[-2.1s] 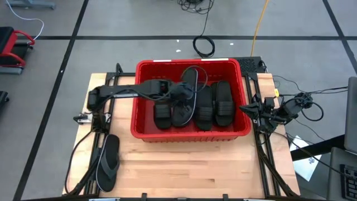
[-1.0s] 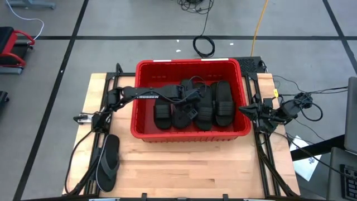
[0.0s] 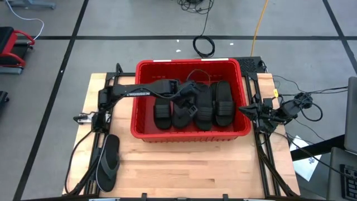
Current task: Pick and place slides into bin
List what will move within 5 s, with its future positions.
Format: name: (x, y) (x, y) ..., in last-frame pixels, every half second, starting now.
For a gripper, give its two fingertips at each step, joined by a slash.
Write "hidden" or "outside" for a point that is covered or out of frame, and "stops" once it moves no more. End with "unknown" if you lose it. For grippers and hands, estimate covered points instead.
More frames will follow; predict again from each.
robot's left gripper: (188, 101)/(194, 108) (173, 98)/(173, 99) (172, 108)/(172, 108) (174, 116)/(174, 116) (175, 116)/(175, 116) (162, 108)/(162, 108) (139, 119)/(139, 119) (138, 157)/(138, 157) (123, 168)/(123, 168) (113, 166)/(114, 174) (110, 163)/(113, 176)

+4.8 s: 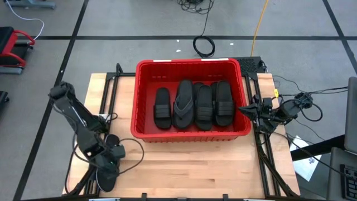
black flip-flop with grey strap: (108, 163) (113, 166) (115, 167) (117, 155) (122, 135) (129, 106) (153, 90) (165, 100) (163, 104) (162, 106) (162, 107)
robot's left gripper: (115, 162)/(117, 174) (112, 166)/(116, 178) (119, 178)/(119, 179) (124, 166)/(124, 166) (130, 155)/(130, 155) (134, 111)/(134, 111) (156, 100)/(156, 100) (166, 107)/(166, 107) (166, 109)/(167, 109) (167, 111)/(167, 111) (166, 114)/(166, 114)

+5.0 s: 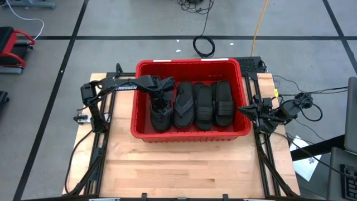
robot's left gripper: (166, 114)/(166, 114) (166, 111)/(168, 115) (166, 104)/(167, 111) (169, 105)/(168, 109) (156, 127)/(156, 127) (143, 116)/(143, 116) (131, 109)/(131, 109) (126, 104)/(126, 104) stops
robot's right gripper: (238, 109)/(238, 109) (238, 109)/(238, 109) (239, 109)/(239, 109) (243, 104)/(243, 104) (243, 106)/(243, 106) (239, 109)/(239, 109) (247, 103)/(247, 103) (254, 91)/(254, 91) (252, 103)/(252, 103) (252, 102)/(252, 102) (244, 116)/(244, 116)

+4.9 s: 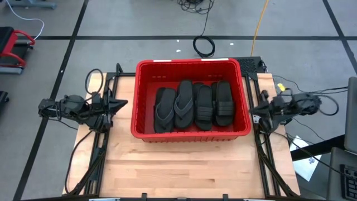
robot's left gripper: (128, 102)/(128, 102) (128, 102)/(128, 102) (129, 102)/(129, 102) (125, 98)/(125, 98) (123, 98)/(123, 98) (126, 106)/(126, 106) (126, 106)/(126, 106) (127, 106)/(127, 106) (127, 107)/(127, 107) (132, 108)/(132, 108) (132, 104)/(132, 105)
robot's right gripper: (249, 111)/(249, 111) (239, 119)/(239, 119) (240, 112)/(240, 112) (242, 104)/(242, 104) (242, 104)/(242, 104) (241, 106)/(241, 106) (240, 115)/(240, 115) (236, 119)/(236, 119) (243, 116)/(243, 116) stops

